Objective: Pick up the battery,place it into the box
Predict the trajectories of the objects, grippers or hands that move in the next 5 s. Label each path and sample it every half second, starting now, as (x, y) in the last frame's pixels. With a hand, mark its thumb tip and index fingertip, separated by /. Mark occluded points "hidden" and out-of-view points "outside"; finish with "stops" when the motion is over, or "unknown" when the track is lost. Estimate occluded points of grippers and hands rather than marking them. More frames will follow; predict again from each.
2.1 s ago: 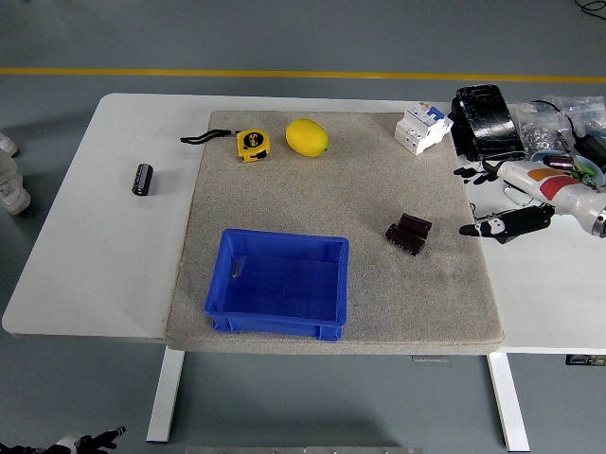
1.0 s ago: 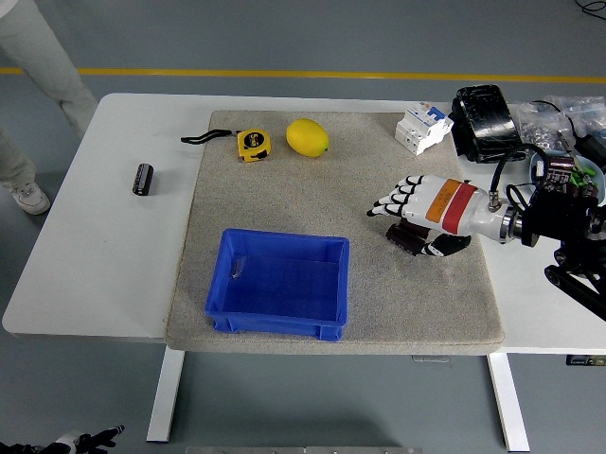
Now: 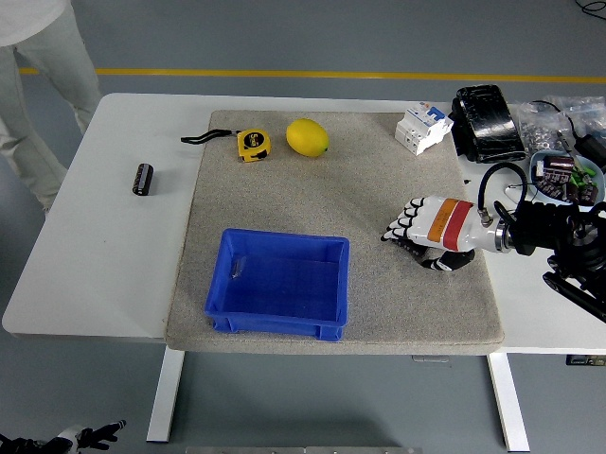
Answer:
long dark cylindrical battery: (410, 243) (416, 246) (419, 246) (423, 246) (424, 246) (422, 247) (422, 246) (416, 223) (381, 183) (316, 202) (279, 272)
right robot hand: (422, 264)/(382, 239) (424, 264)/(388, 243) (423, 262)/(380, 244) (439, 264)/(387, 251) (443, 254)/(388, 247) (440, 254)/(386, 248) (438, 254)/(396, 249) (430, 234)/(395, 224) (392, 199)/(357, 180) (330, 218)/(288, 199) (303, 264)/(242, 242)

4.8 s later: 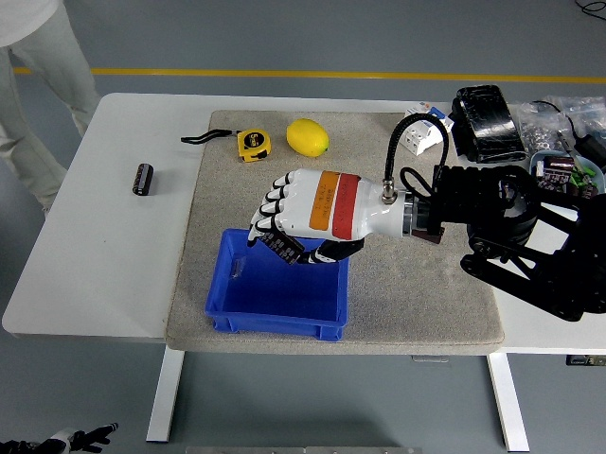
long dark cylindrical battery: (282, 245) (275, 313) (276, 307) (276, 307) (277, 300) (275, 312) (277, 300) (275, 311) stops
right robot hand: (298, 259)/(250, 244) (311, 272)/(231, 239) (367, 260)/(300, 216) (407, 250)/(351, 211) (430, 251)/(383, 235) (445, 248)/(398, 238) (454, 236)/(397, 222) (458, 238)/(401, 224) (454, 242)/(398, 228) (452, 245)/(401, 232) (452, 244)/(410, 232)
left robot hand: (109, 442)/(117, 426) (108, 442)/(116, 426) (107, 444)/(115, 429) (107, 444)/(115, 429) (108, 441)/(117, 426) (111, 438)/(119, 422) (114, 432)/(122, 417) (116, 429)/(124, 414) stops

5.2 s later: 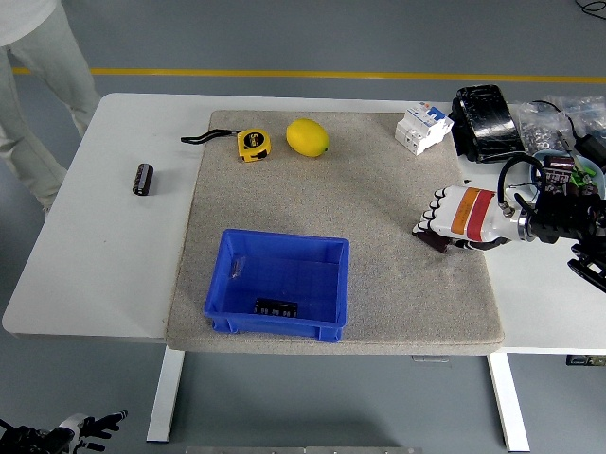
short dark brown cylindrical battery: (434, 239) (438, 241) (438, 242) (438, 241) (438, 241) (438, 241) (439, 241) (441, 241) (440, 235) (419, 223) (347, 230)
right robot hand: (453, 243)/(414, 233) (461, 247)/(415, 233) (466, 253)/(409, 227) (463, 259)/(406, 223) (457, 259)/(409, 222) (456, 258)/(413, 223) (455, 258)/(417, 229) (456, 249)/(424, 232) (457, 241)/(423, 227) (436, 228)/(401, 215) (368, 233)/(328, 224)
left robot hand: (118, 428)/(127, 413) (116, 430)/(125, 415) (113, 435)/(122, 419) (112, 438)/(120, 422) (112, 436)/(121, 421) (114, 433)/(122, 418) (115, 433)/(123, 418) (116, 432)/(125, 417) (115, 435)/(123, 419) (113, 440)/(121, 425) (112, 442)/(121, 427)

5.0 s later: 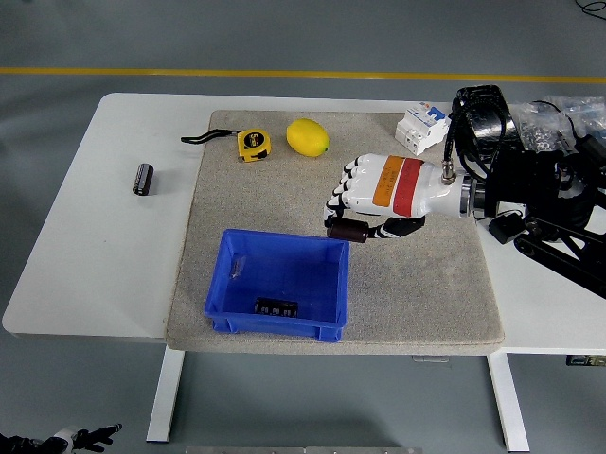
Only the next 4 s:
long dark cylindrical battery: (276, 307) (278, 298) (283, 261) stops
short dark brown cylindrical battery: (347, 230) (277, 309) (267, 283) stops
right robot hand: (368, 233)/(328, 224) (312, 277)/(259, 262) (326, 251)/(260, 217) (410, 184)/(367, 123) (533, 157)/(546, 88) outside outside outside outside

